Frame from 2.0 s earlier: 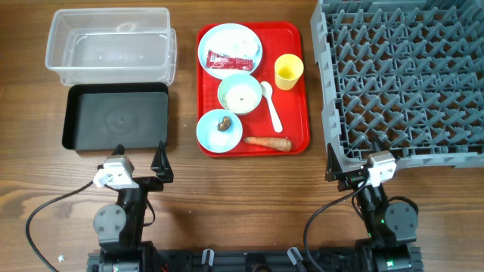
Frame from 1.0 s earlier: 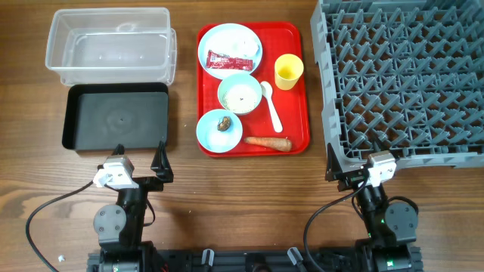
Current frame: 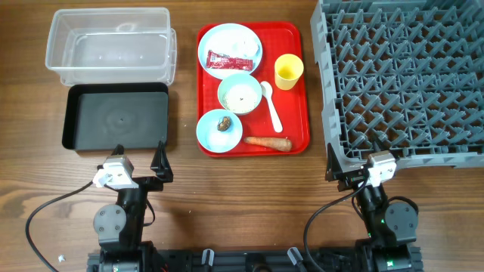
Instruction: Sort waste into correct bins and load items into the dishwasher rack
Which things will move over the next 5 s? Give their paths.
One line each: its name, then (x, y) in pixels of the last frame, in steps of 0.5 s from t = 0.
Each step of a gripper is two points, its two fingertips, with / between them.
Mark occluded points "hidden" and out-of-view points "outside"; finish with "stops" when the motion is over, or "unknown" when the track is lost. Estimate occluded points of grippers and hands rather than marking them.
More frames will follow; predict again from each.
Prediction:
robot's left gripper: (122, 145)/(160, 142) (118, 140)/(157, 138) (106, 126)/(151, 128) (105, 82)/(149, 77) (173, 33)/(212, 38) (224, 23)/(257, 34) (231, 44)/(256, 52) (240, 43)/(260, 49) (247, 46)/(257, 49) (250, 50)/(250, 50) (194, 11)/(194, 11)
robot's right gripper: (330, 143)/(370, 134) (335, 138)/(378, 129) (351, 131)/(401, 119) (336, 87)/(384, 72) (322, 67)/(365, 56) (317, 82)/(356, 74) stops

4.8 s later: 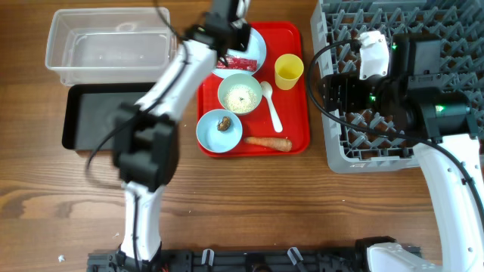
crumpled white tissue: hidden hidden (137, 57) (114, 60) stops
red wrapper: (234, 62) (234, 62) (234, 62) (234, 62) (234, 62) (237, 59) (247, 52) (250, 51) stops
robot's left gripper: (237, 28)/(237, 28) (133, 38)/(142, 33) (142, 38)/(174, 22) (198, 28)/(233, 31) (220, 48)/(248, 62) (222, 53)/(248, 68) (233, 56)/(238, 59) (232, 50)/(237, 52) (228, 32)/(248, 44) (244, 44)/(260, 57) (252, 51)/(253, 52)

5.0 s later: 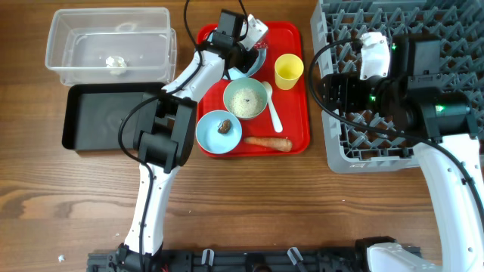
red wrapper: (250, 48) (235, 36) (164, 43) (136, 51) stops
light blue bowl: (219, 132) (219, 132) (219, 132) (219, 132) (219, 132) (219, 132) (219, 132) (219, 132) (213, 135) (177, 118) (140, 108)
robot's left gripper: (252, 51)/(253, 52) (236, 42)/(236, 42) (152, 7)/(152, 7) (129, 38)/(161, 26) (167, 51)/(204, 47) (213, 105)/(242, 107) (237, 137)/(252, 139) (239, 141)/(241, 141) (237, 139)/(237, 139) (197, 111)/(197, 111) (140, 95)/(140, 95)

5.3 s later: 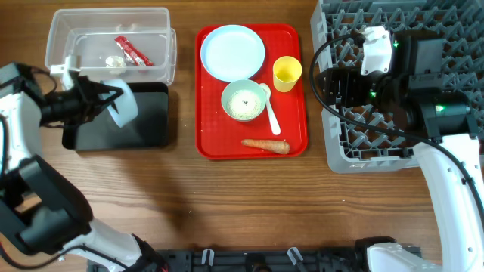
light blue bowl: (120, 102) (109, 94) (108, 91) (128, 82) (174, 84) (200, 108) (213, 126) (216, 134) stops
robot's left gripper: (122, 91)/(122, 91) (102, 85)/(102, 85) (99, 81)/(99, 81) (107, 77)/(107, 77) (193, 78)/(194, 78) (222, 105)/(222, 105) (235, 130)/(235, 130) (228, 135)/(243, 138) (232, 95)/(256, 108) (242, 98)/(258, 114) (249, 109)/(254, 115)

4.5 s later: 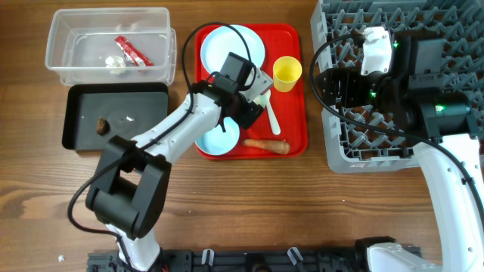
pale green bowl: (244, 100) hidden hidden hidden hidden (207, 100) (165, 98) (141, 106) (122, 109) stops
white rice: hidden hidden hidden hidden hidden (206, 105) (162, 104) (132, 114) (113, 123) (113, 133) (117, 134)
robot's left gripper: (242, 99)/(258, 115) (249, 108)/(254, 114) (251, 107)/(255, 111) (253, 107)/(253, 107) (254, 97)/(254, 97) (224, 91)/(224, 91) (182, 84)/(182, 84) (152, 89)/(152, 89) (128, 96)/(128, 96) (132, 97)/(132, 97) (125, 95)/(125, 95)

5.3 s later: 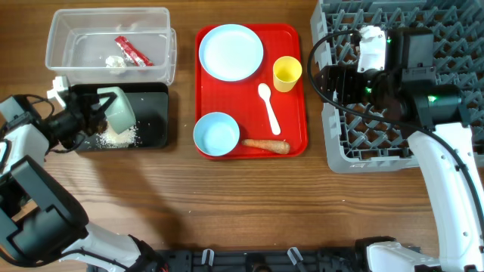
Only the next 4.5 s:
pale green bowl: (117, 110) (113, 110) (114, 109) (115, 109) (126, 104) (174, 79) (230, 73) (239, 86) (248, 98) (248, 98)
robot's left gripper: (116, 96)/(116, 96) (110, 96)/(110, 96) (109, 93)/(109, 93) (109, 93)/(109, 93) (119, 92)/(119, 92) (186, 61)/(186, 61) (254, 79)/(254, 79) (256, 95)/(257, 97) (248, 95)/(266, 109) (235, 98)/(265, 117)

